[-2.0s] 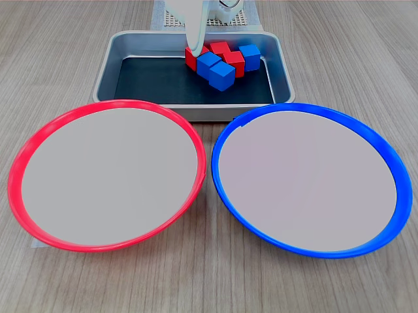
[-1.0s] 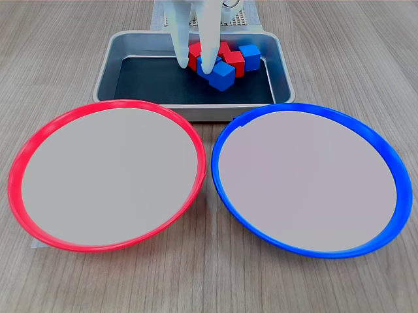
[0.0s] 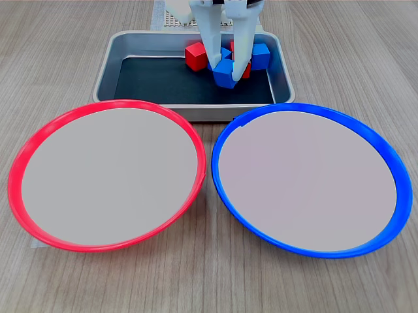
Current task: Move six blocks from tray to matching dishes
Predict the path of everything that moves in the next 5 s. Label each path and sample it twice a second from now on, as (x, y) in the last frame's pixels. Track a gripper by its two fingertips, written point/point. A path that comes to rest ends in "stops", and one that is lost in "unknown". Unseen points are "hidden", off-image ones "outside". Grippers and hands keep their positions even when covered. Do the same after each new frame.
blue block: (225, 74) (291, 91) (299, 186) (290, 185) stops
red block: (197, 57) (197, 57) (197, 57) (197, 57) (196, 57) (194, 56) (193, 56) (191, 55) (191, 55) (191, 55) (181, 61)
red block: (240, 65) (240, 65) (240, 65) (240, 65) (234, 74) (200, 116) (167, 157) (139, 191) stops
white robot gripper: (215, 67)/(236, 80) (268, 67)/(301, 79) (251, 93)/(281, 99) (206, 53)/(236, 59) (216, 68)/(249, 71) (179, 90)/(209, 97) (142, 112)/(169, 124) (119, 119)/(145, 133) (153, 67)/(182, 77) (170, 53)/(202, 60) (167, 60)/(192, 68)

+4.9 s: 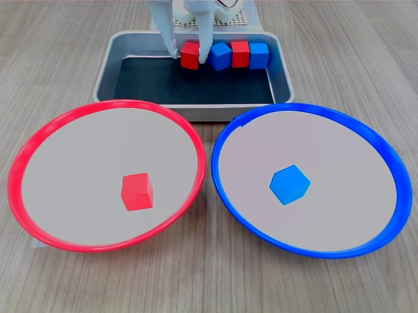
blue block: (220, 56) (220, 56) (220, 56) (220, 56) (234, 63) (248, 69) (270, 95) (323, 200) stops
red block: (190, 55) (146, 81) (131, 156) (120, 164) stops
white robot gripper: (175, 58)/(202, 63) (137, 68)/(151, 91) (123, 132)/(151, 146) (184, 40)/(200, 48) (208, 47)/(226, 61) (232, 54)/(252, 74) (251, 62)/(271, 84) (250, 72)/(267, 81) (205, 32)/(215, 33) (216, 30)/(240, 30) (219, 39)/(246, 40)

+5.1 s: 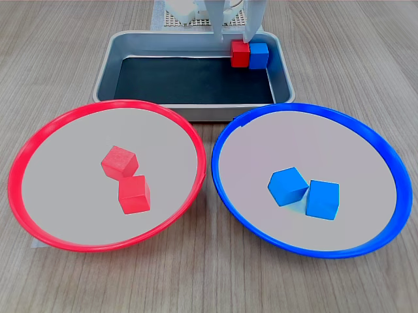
blue block: (259, 56) (259, 57) (259, 57) (259, 59) (259, 70) (263, 76) stops
red block: (240, 54) (240, 54) (240, 54) (238, 57) (234, 66) (231, 66) (226, 66) (192, 93) (129, 169) (125, 171) (125, 171)
white robot gripper: (219, 41)/(246, 42) (224, 52)/(251, 52) (220, 33)/(247, 32) (222, 45)/(248, 45) (219, 63)/(246, 61) (216, 71)/(244, 71) (214, 64)/(238, 69) (180, 80)/(208, 101) (148, 123)/(168, 137) (206, 76)/(213, 86) (240, 64)/(247, 90)

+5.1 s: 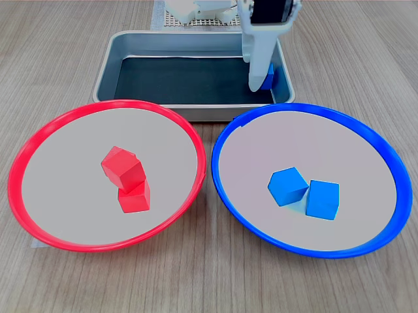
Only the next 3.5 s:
blue block: (263, 76) (264, 73) (320, 102) (312, 197) (282, 207) stops
white robot gripper: (247, 62)/(254, 91) (253, 66)/(256, 84) (302, 92)/(314, 113) (302, 155)/(344, 185) (280, 25)/(284, 29) (217, 46)/(219, 50) (197, 50)/(199, 54) (193, 51)/(195, 55)

